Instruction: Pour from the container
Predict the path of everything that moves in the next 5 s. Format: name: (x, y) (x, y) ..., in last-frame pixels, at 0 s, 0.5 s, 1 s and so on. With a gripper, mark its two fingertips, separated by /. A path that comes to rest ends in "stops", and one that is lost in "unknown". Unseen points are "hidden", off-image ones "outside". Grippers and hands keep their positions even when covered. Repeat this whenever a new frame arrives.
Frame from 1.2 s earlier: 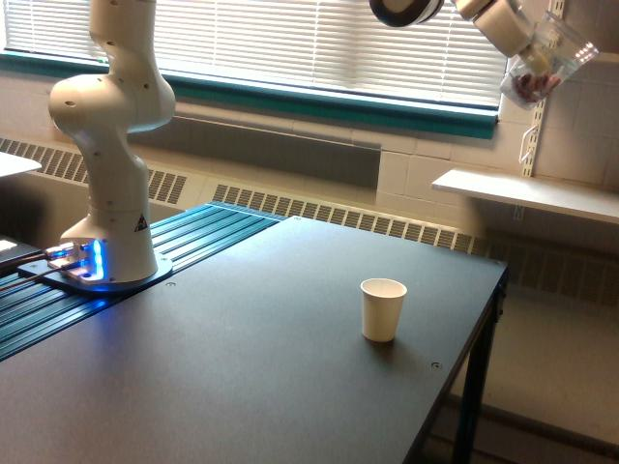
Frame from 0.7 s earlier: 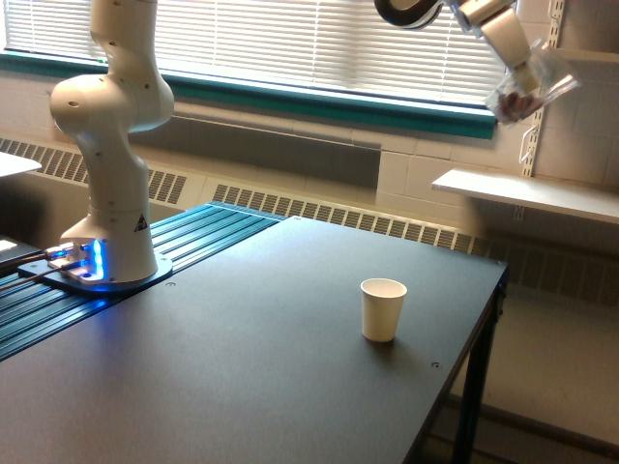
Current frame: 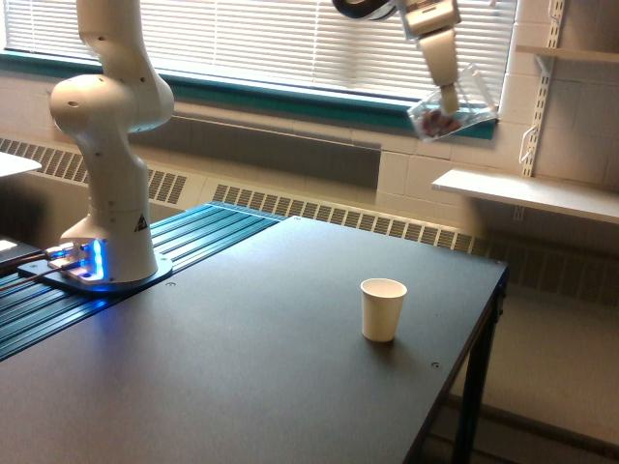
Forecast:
clear plastic cup: (453, 106) (422, 137) (397, 174) (372, 211) (362, 216) (354, 219) (353, 222) (355, 226) (364, 227) (373, 229) (376, 234)
red wrapped candies: (438, 124) (404, 154) (378, 184) (352, 215) (347, 220) (349, 226) (350, 232) (348, 235) (358, 235) (373, 242) (376, 250)
gripper: (455, 107)/(455, 106) (421, 140)/(422, 138) (397, 175)/(398, 174) (371, 209)/(373, 207) (359, 216)/(361, 214) (348, 219)/(351, 216) (346, 221)/(349, 219) (345, 225)/(348, 223) (357, 224)/(359, 221) (362, 227)/(364, 224) (365, 232)/(368, 229)

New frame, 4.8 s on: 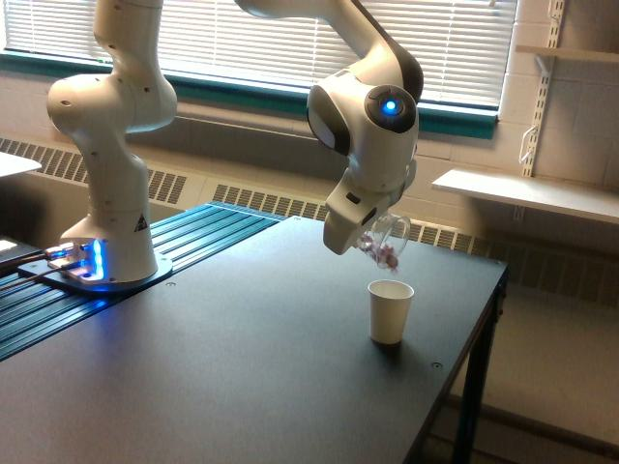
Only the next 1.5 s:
red wrapped candies: (382, 253) (367, 245) (379, 256) hidden

